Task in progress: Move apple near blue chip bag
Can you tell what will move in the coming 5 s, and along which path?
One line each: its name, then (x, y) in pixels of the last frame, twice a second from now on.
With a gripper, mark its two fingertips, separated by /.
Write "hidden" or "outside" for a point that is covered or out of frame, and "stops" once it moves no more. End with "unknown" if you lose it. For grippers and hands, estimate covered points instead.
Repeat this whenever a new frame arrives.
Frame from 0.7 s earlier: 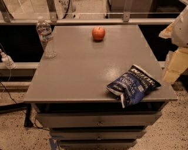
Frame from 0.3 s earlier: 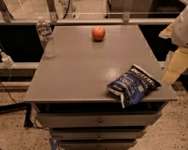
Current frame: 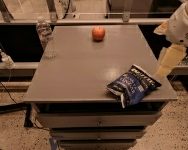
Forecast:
red apple: (99, 33) (99, 33) (99, 33) (99, 33) (99, 33) (99, 33) (99, 33) (99, 33) (99, 33) (99, 32) (104, 30)
robot gripper: (157, 77)/(154, 31) (136, 58)/(140, 18) (124, 49)/(132, 13) (117, 43)/(128, 10) (111, 36)/(128, 6) (106, 34)/(124, 10) (101, 35)/(119, 15) (97, 39)/(113, 21) (94, 39)/(107, 24) (93, 37)/(101, 26) (98, 33)/(102, 26)

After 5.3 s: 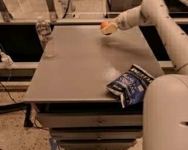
red apple: (107, 28) (116, 31) (124, 39) (129, 45) (135, 51) (139, 54) (143, 58) (142, 58) (141, 56) (143, 57) (142, 57)
robot gripper: (102, 31)/(106, 24) (111, 36)/(115, 27) (119, 44)/(122, 33) (126, 51)/(128, 38) (132, 57)/(132, 43) (137, 61)/(136, 47) (142, 65)/(139, 50) (142, 65)/(139, 50) (140, 63)/(137, 48) (147, 68)/(141, 43) (154, 67)/(150, 38)

